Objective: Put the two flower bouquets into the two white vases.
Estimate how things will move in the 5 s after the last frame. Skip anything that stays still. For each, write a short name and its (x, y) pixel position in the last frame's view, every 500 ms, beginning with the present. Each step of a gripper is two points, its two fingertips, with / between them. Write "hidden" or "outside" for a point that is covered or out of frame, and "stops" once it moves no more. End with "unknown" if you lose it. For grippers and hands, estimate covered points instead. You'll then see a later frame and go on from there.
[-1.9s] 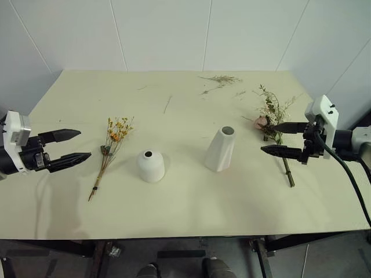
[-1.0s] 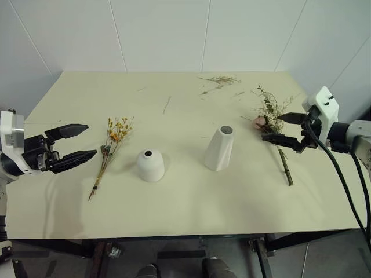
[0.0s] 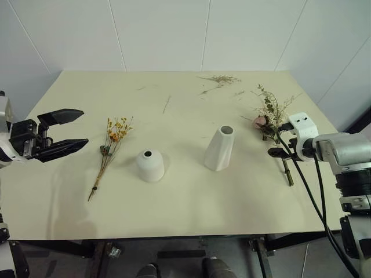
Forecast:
pink rose bouquet: (274, 126) (270, 121) (277, 104) (279, 64) (259, 19) (223, 27) (223, 31) (224, 38) (223, 46) (224, 53) (224, 57)
left gripper: (84, 112)/(89, 140) (78, 101)/(82, 130) (82, 97)/(85, 125) (96, 99)/(96, 127) (113, 104)/(113, 131) (121, 108)/(120, 134) (120, 109)/(119, 135) (119, 109)/(118, 135) (116, 110)/(116, 136) (112, 108)/(111, 133) (107, 101)/(105, 126)
right gripper: (289, 145)/(268, 152) (284, 143)/(266, 149) (287, 130)/(277, 133) (283, 96)/(278, 98) (257, 51)/(249, 52) (227, 68)/(216, 69) (227, 73)/(216, 75) (229, 81)/(217, 82) (227, 89)/(215, 91) (226, 97)/(215, 98) (227, 100)/(216, 102)

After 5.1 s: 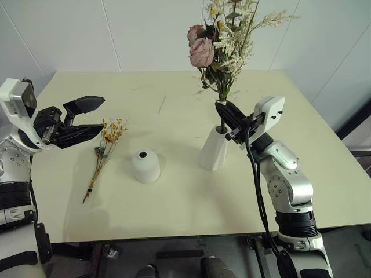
pink rose bouquet: (224, 58) (222, 68) (220, 78) (222, 82) (223, 82) (224, 82) (227, 82) (229, 82) stops
yellow dried flower bouquet: (105, 153) (105, 153) (105, 153) (105, 153) (105, 153) (105, 153) (108, 152) (111, 140) (119, 81) (118, 39) (123, 48)
left gripper: (106, 100)/(104, 125) (105, 94)/(103, 119) (104, 88)/(103, 114) (105, 92)/(104, 116) (101, 97)/(108, 119) (91, 124)/(109, 136) (95, 160)/(112, 166) (107, 158)/(111, 159) (117, 112)/(120, 114) (121, 78)/(124, 81) (133, 89)/(135, 91)
right gripper: (227, 101)/(216, 103) (226, 104)/(212, 108) (226, 107)/(209, 113) (234, 107)/(213, 125) (245, 127)/(235, 155) (246, 126)/(245, 160) (248, 125)/(250, 159) (250, 129)/(251, 163) stops

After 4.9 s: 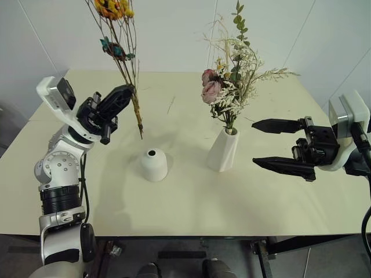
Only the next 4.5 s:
pink rose bouquet: (231, 82) (227, 87) (225, 90) stops
yellow dried flower bouquet: (121, 45) (133, 61) (143, 71) (157, 75) (156, 74) (160, 81) (162, 89) (164, 95) (166, 101) (162, 104)
left gripper: (131, 85)/(134, 88) (140, 102)/(142, 105) (146, 111)/(148, 114) (150, 114)/(152, 117) (153, 113)/(154, 116) (154, 118)/(155, 121) (155, 123)/(157, 126) (156, 129)/(157, 132) (157, 134)/(158, 137) (143, 130)/(146, 147)
right gripper: (252, 126)/(252, 160) (251, 128)/(250, 162) (250, 131)/(250, 165) (247, 134)/(247, 168) stops

